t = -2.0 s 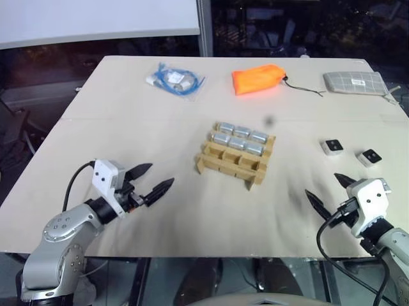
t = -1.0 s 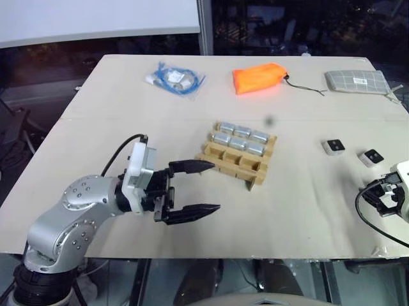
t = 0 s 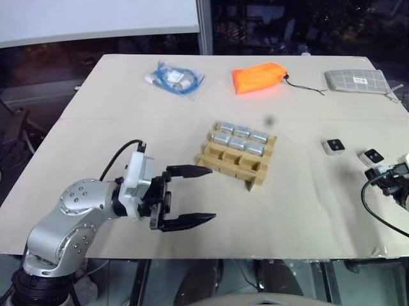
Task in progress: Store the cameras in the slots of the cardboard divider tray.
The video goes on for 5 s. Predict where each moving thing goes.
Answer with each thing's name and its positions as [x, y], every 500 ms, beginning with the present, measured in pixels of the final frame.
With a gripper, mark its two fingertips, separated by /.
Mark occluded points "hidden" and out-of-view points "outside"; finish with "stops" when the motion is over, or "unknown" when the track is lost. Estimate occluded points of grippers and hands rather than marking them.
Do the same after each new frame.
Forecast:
small silver and black camera: [376, 175] [258, 131] [211, 139] [213, 142] [214, 149] [213, 152] [214, 152] [212, 153] [213, 153] [213, 153] hidden
small silver and black camera: [371, 157] hidden [373, 158] [371, 156] [371, 156] [371, 156] [372, 156] [369, 154] [359, 149] [302, 133] [257, 147]
left gripper: [213, 171]/[217, 215] [190, 169]/[199, 207] [181, 171]/[195, 205] [168, 167]/[187, 195] [150, 169]/[170, 196] [139, 175]/[159, 201] [162, 166]/[180, 196] [186, 155]/[201, 189] [191, 155]/[206, 184] [218, 141]/[230, 153] [243, 141]/[248, 144]
right gripper: [369, 180]/[380, 170] [246, 134]/[258, 126] [199, 143]/[212, 133] [202, 146]/[214, 137] [206, 153]/[217, 141] [210, 160]/[220, 133] [275, 149]/[286, 131] [356, 156]/[367, 147] [346, 153]/[353, 144] [292, 142]/[300, 122] [248, 158]/[250, 133]

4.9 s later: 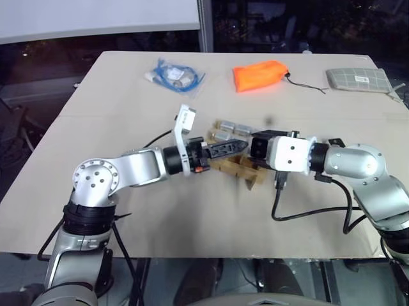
small silver and black camera: [259, 148] [250, 143] [241, 141] [230, 140] [230, 146] [230, 152] [230, 155] [229, 157] [230, 157] [232, 157] hidden
small silver and black camera: [335, 146] [335, 146] [336, 146] [338, 147] [335, 146] [332, 145] [331, 145] [328, 144] [331, 145] [333, 146] [296, 145]
left gripper: [243, 142]/[249, 144] [243, 140]/[248, 144] [238, 137]/[242, 143] [229, 133]/[233, 144] [229, 140]/[230, 150] [230, 146]/[229, 156] [233, 140]/[232, 156] [239, 116]/[240, 147] [218, 142]/[231, 173] [214, 145]/[229, 177] [236, 143]/[247, 161]
right gripper: [250, 159]/[252, 134] [240, 154]/[243, 129] [252, 161]/[261, 134] [275, 173]/[295, 144] [289, 185]/[314, 155] [290, 186]/[314, 154] [291, 174]/[310, 145] [305, 158]/[323, 138] [321, 149]/[330, 139] [322, 151]/[328, 139] [287, 155]/[293, 135]

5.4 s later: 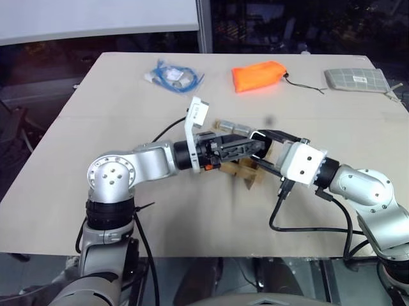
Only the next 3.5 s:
small silver and black camera: [259, 144] [256, 145] [253, 146] [252, 153] [253, 158] [252, 163] stops
left gripper: [259, 140]/[265, 145] [256, 139]/[261, 147] [251, 137]/[255, 149] [253, 144]/[253, 157] [256, 146]/[255, 162] [250, 140]/[249, 164] [203, 152]/[214, 172] [162, 161]/[182, 176]
right gripper: [252, 159]/[258, 130] [271, 170]/[284, 140] [295, 185]/[317, 153] [305, 193]/[329, 159] [309, 192]/[335, 160] [307, 190]/[334, 159] [309, 180]/[334, 155] [311, 173]/[333, 152]

